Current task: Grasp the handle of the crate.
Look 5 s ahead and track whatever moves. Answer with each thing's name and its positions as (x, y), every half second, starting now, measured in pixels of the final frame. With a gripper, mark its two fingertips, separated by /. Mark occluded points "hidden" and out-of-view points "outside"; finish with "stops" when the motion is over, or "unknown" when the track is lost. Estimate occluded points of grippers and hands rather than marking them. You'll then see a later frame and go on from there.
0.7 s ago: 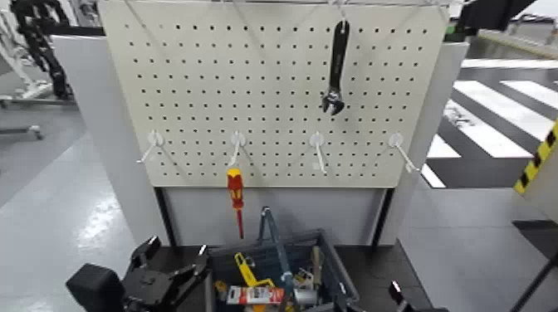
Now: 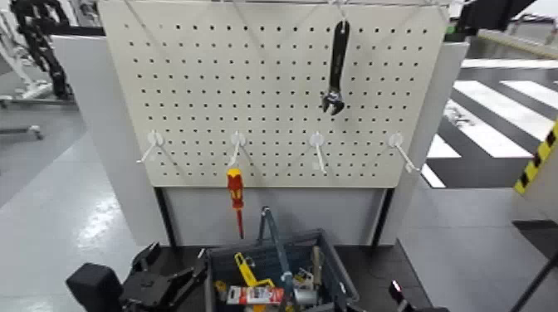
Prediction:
left gripper: (157, 244)/(204, 252) (189, 241)/(224, 248) (221, 238)/(244, 243) (248, 240)/(260, 238) (263, 245)/(270, 236) (270, 249)/(277, 235) (273, 248)/(281, 233) (279, 247)/(288, 231) (286, 248)/(294, 235) (291, 250)/(296, 244) (293, 258)/(297, 253)

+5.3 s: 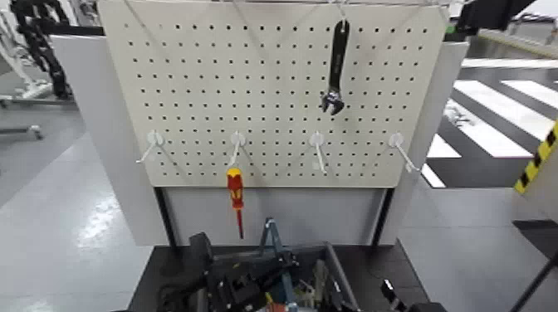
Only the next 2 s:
grey tool crate with blue handle: (285, 288) (289, 294) (295, 302) stops
left gripper: (292, 264)/(296, 259) (297, 272)/(301, 267) (305, 281)/(310, 276) (310, 282)/(314, 277) (310, 282)/(315, 277)

